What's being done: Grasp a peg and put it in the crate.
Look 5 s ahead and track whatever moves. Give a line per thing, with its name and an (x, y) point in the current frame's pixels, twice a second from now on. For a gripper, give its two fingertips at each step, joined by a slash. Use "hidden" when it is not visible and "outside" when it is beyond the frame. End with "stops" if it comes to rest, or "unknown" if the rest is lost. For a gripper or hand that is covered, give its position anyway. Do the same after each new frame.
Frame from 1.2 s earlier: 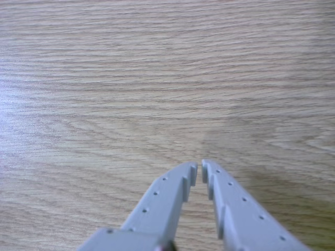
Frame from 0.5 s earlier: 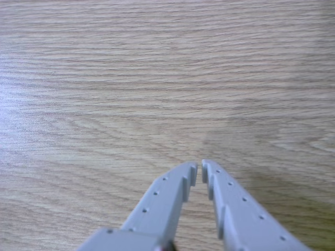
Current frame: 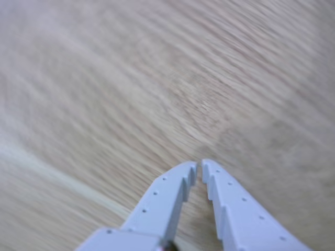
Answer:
blue clothes peg: hidden hidden (133, 80) (139, 105) (158, 134) (166, 147) (178, 153) (193, 156) stops
white robot gripper: (195, 163)/(205, 161) (194, 164)/(205, 161) (176, 163)/(205, 162) (131, 160)/(205, 161) (121, 161)/(205, 161) (120, 161)/(205, 161) (147, 161)/(206, 162) (180, 162)/(206, 162) stops

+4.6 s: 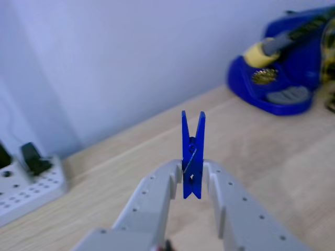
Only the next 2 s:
blue clothes peg: (193, 156) (193, 155) (193, 155) (200, 214) (200, 218)
white robot gripper: (180, 161)/(205, 161) (180, 161)/(205, 161) (180, 161)/(205, 161) (139, 159)/(205, 161) (194, 163)/(205, 161)

